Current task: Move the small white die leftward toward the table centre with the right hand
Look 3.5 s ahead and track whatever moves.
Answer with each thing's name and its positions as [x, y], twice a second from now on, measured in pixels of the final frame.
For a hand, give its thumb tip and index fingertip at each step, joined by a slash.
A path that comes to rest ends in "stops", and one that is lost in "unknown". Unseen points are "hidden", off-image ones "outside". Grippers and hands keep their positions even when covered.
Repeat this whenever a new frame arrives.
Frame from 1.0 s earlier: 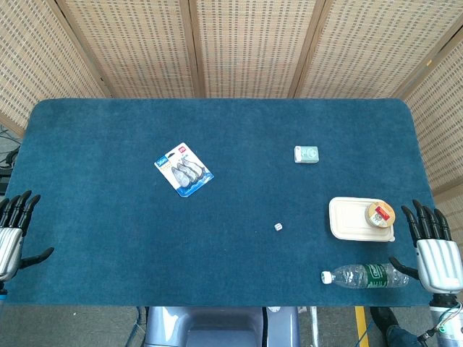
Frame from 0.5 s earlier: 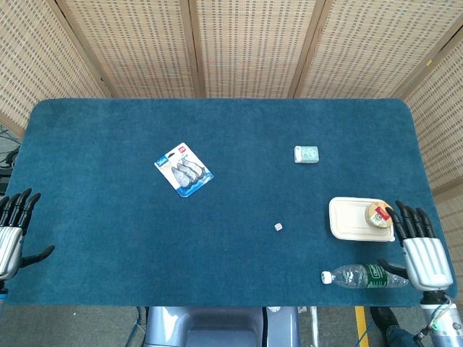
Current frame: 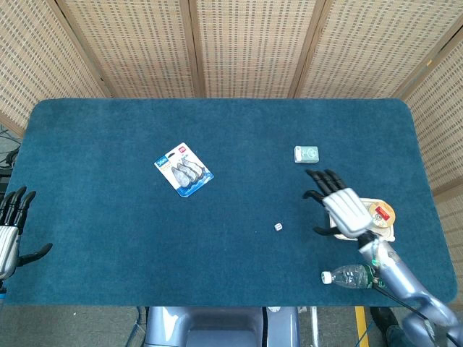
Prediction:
small white die: [279, 227] [279, 227] [279, 227] [278, 227] [277, 220] [275, 190] [270, 189] [244, 216]
right robot hand: [315, 229]/[304, 197] [280, 229]/[269, 209] [277, 232]/[268, 219] [279, 231]/[274, 222] [278, 224]/[274, 217] [276, 195]/[271, 187] [283, 186]/[265, 147] [318, 195]/[310, 147]

